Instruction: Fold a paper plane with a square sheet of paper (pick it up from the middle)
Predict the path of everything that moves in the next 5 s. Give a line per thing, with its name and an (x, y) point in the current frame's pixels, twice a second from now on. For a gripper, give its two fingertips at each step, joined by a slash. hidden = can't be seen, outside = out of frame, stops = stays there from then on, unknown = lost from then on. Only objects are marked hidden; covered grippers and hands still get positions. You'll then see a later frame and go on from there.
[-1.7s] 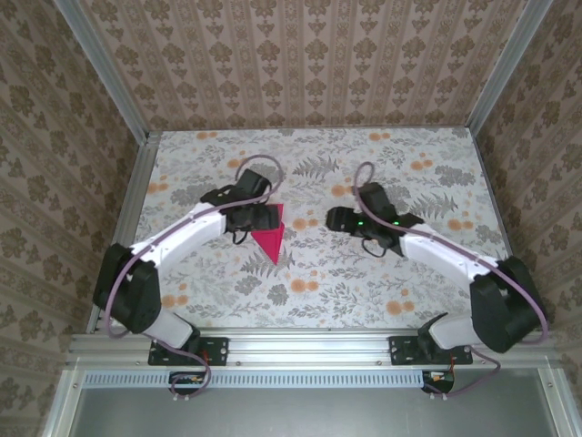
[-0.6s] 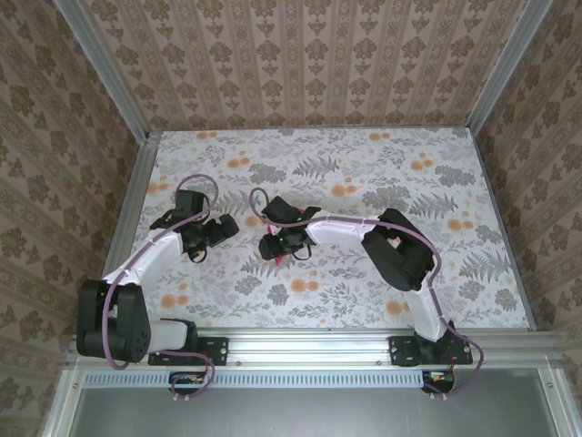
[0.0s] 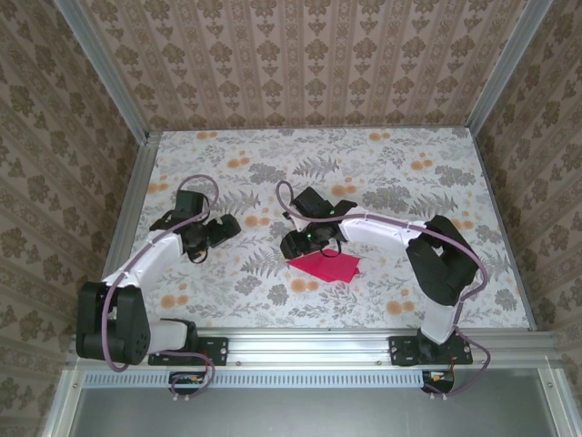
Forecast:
red folded paper sheet: (327, 266) (329, 262) (330, 259) (327, 246) (323, 229) (323, 229) (320, 230) (314, 238) stops
robot's left gripper: (207, 246)/(234, 230) (234, 242)/(257, 235) (272, 239)/(284, 237) (293, 247)/(303, 247) (298, 247)/(309, 245) (252, 242)/(266, 234) (238, 245)/(253, 235) (237, 246)/(253, 236) (230, 249)/(248, 237) (223, 251)/(246, 235) (222, 253)/(246, 236)
robot's right gripper: (286, 253)/(299, 248) (302, 280)/(314, 277) (333, 284)/(342, 282) (343, 254)/(352, 253) (339, 233)/(350, 232) (316, 233)/(330, 233) (317, 239)/(327, 239) (313, 249)/(324, 246) (299, 255)/(312, 251) (298, 269)/(311, 266) (321, 264)/(334, 259)

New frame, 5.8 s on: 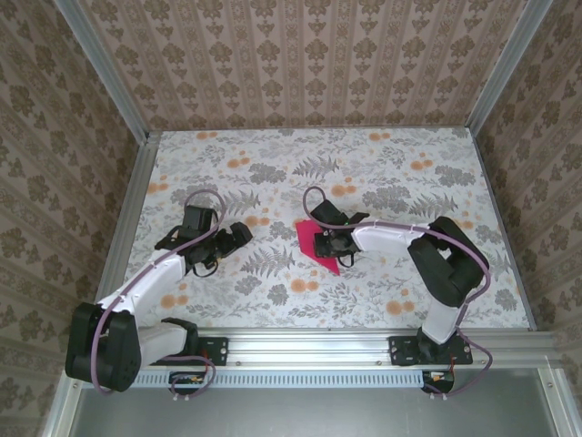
red folded paper sheet: (316, 243) (299, 242) (300, 241) (301, 240) (302, 240) (302, 240) (303, 240) (302, 240) (301, 240) (299, 241) (293, 244)
robot's left gripper: (222, 254)/(246, 237) (240, 254)/(262, 241) (274, 248)/(287, 240) (283, 253)/(295, 243) (288, 249)/(296, 242) (292, 245)/(295, 243) (294, 247)/(294, 247) (291, 245)/(291, 244) (290, 245)/(291, 245) (290, 246)/(290, 245) (284, 247)/(288, 243)
robot's right gripper: (320, 250)/(329, 249) (304, 249)/(313, 249) (307, 248)/(315, 248) (307, 248)/(315, 248) (308, 247)/(316, 248) (308, 246)/(316, 247) (310, 242)/(324, 240) (300, 258)/(312, 247) (294, 267)/(302, 254) (293, 256)/(299, 248) (295, 254)/(296, 252)

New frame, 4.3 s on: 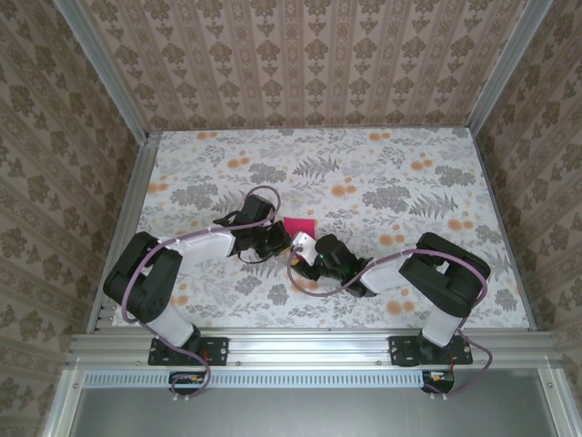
red folded paper sheet: (301, 240) (295, 243) (290, 245) stops
robot's left gripper: (290, 245)/(291, 245) (288, 247)/(289, 246) (263, 239)/(276, 227) (252, 249)/(267, 237) (263, 243)/(273, 236) (272, 244)/(280, 240) (278, 239)/(285, 236) stops
robot's right gripper: (293, 260)/(301, 249) (294, 255)/(297, 250) (292, 255)/(293, 255) (287, 248)/(287, 248) (290, 249)/(291, 249) stops

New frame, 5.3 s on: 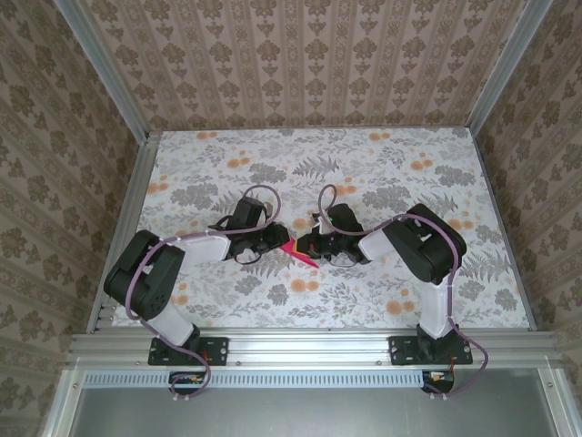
robot's left gripper: (283, 240)/(288, 238) (283, 240)/(288, 238) (283, 244)/(287, 242) (283, 244)/(288, 243) (285, 244)/(289, 242) (287, 243)/(290, 241) (288, 243)/(292, 241) (289, 243)/(292, 242) (289, 242)/(294, 240) (288, 235)/(295, 232) (295, 242)/(301, 240)
robot's right gripper: (294, 250)/(294, 250) (295, 249)/(295, 249) (296, 249)/(296, 249) (296, 248)/(296, 249) (302, 246)/(305, 248) (307, 254)/(311, 256) (304, 253)/(306, 254) (306, 260)/(309, 261) stops

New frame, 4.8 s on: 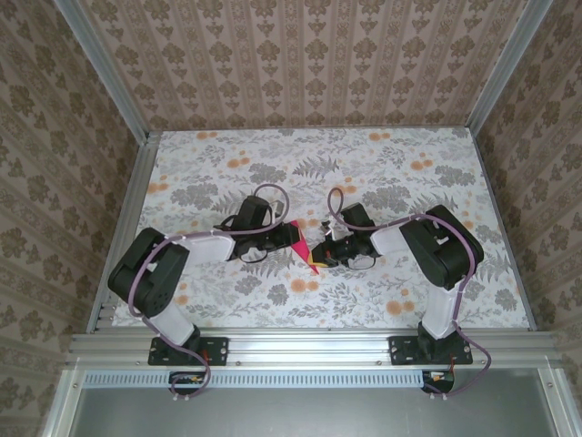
robot's right gripper: (309, 263)/(309, 263) (309, 262)/(309, 262) (309, 262)/(309, 262) (310, 261)/(310, 261) (313, 266)/(315, 267) (315, 271)/(317, 271) (318, 271)/(318, 271) (320, 271)/(321, 271) (321, 269)/(324, 269) (307, 264)/(309, 264) (312, 271)/(314, 271)

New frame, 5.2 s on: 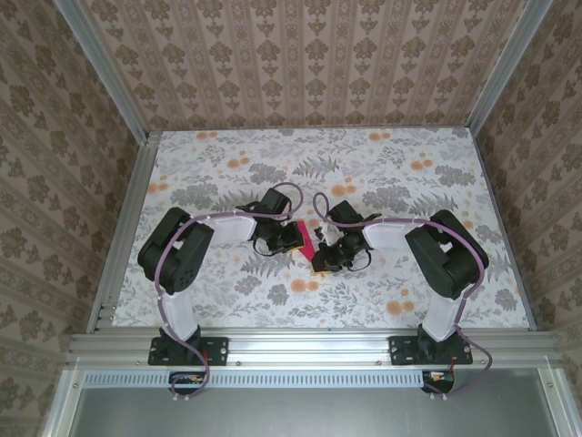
robot's right gripper: (313, 272)/(314, 272) (314, 273)/(315, 273) (320, 279)/(321, 279) (309, 261)/(309, 261) (313, 254)/(316, 253) (302, 252)/(303, 252) (311, 265)/(312, 265) (324, 279)/(325, 279) (313, 258)/(319, 258) stops

